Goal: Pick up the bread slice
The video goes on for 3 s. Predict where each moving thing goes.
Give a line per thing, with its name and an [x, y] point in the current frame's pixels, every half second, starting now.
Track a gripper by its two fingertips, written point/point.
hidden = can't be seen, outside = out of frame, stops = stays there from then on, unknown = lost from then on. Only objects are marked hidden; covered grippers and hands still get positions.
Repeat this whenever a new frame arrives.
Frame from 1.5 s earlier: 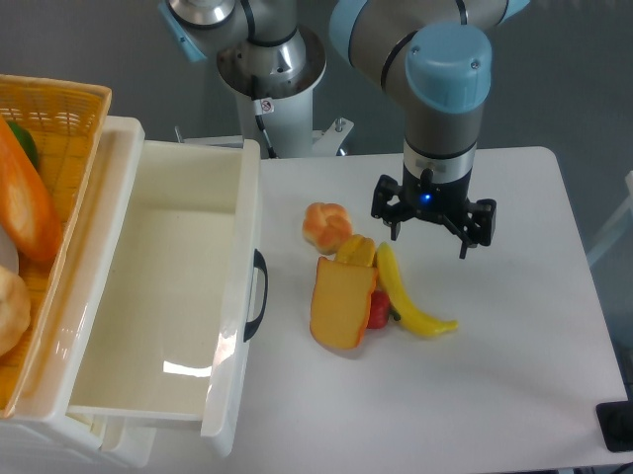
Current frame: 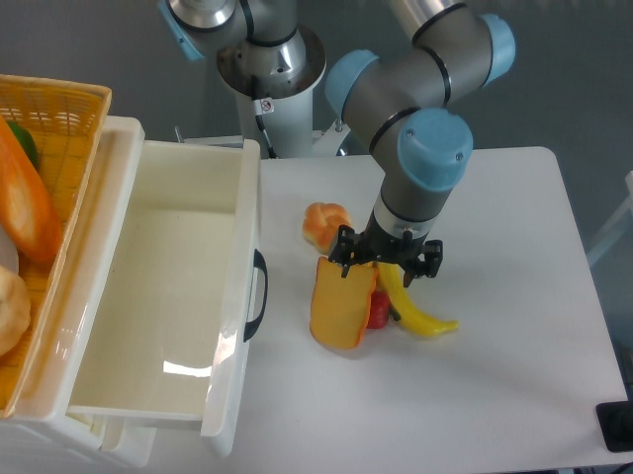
gripper: [405, 281]/[348, 272] [398, 287]/[344, 279] [397, 291]/[345, 282] [390, 288]/[340, 279] [370, 291]/[345, 286] [352, 289]/[352, 289] [343, 285]/[343, 285]

